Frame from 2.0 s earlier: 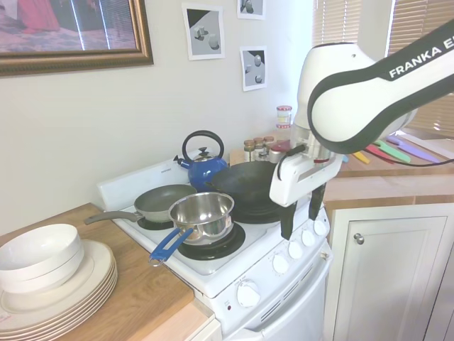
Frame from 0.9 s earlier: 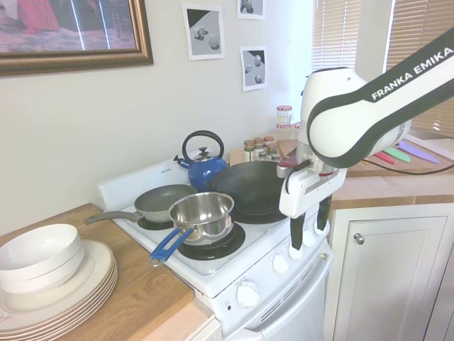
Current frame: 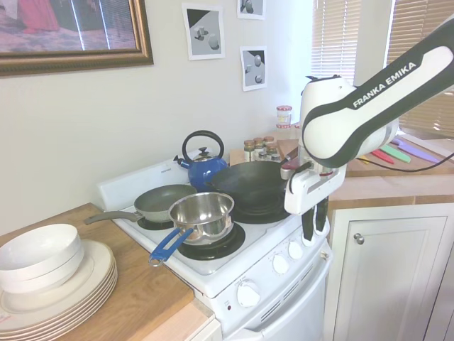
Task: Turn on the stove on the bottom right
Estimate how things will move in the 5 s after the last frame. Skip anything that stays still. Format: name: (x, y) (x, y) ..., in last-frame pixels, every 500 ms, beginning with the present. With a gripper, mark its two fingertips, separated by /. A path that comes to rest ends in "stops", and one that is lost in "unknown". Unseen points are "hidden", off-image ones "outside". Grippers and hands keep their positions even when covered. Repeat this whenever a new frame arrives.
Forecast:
gripper: (319, 228)/(308, 237) (316, 229)/(314, 230) (319, 224)/(319, 224) (324, 220)/(324, 220) (330, 222)/(330, 222) (328, 224)/(328, 224) (329, 223)/(329, 223) (325, 222)/(325, 222) (323, 223)/(323, 223) (321, 221)/(321, 221) (317, 224)/(317, 224)

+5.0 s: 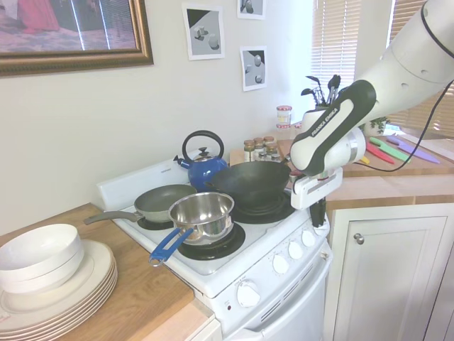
gripper: (317, 224)/(317, 224) (316, 225)/(316, 225) (315, 225)/(315, 225) (315, 225)/(315, 225) (316, 227)/(316, 227) (316, 233)/(316, 233) (320, 239)/(320, 239) (321, 243)/(321, 243) (322, 247)/(322, 247) (322, 249)/(322, 249) (323, 241)/(323, 241)

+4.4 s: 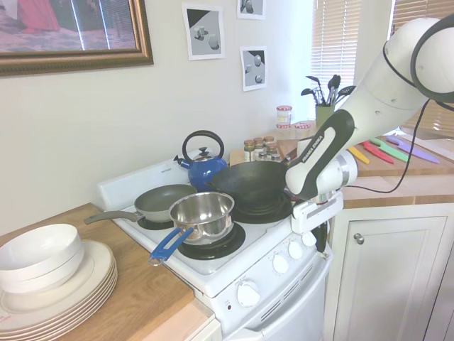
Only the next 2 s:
gripper: (322, 249)/(322, 249) (322, 244)/(322, 244) (327, 230)/(327, 230) (331, 227)/(331, 227) (330, 221)/(327, 224)

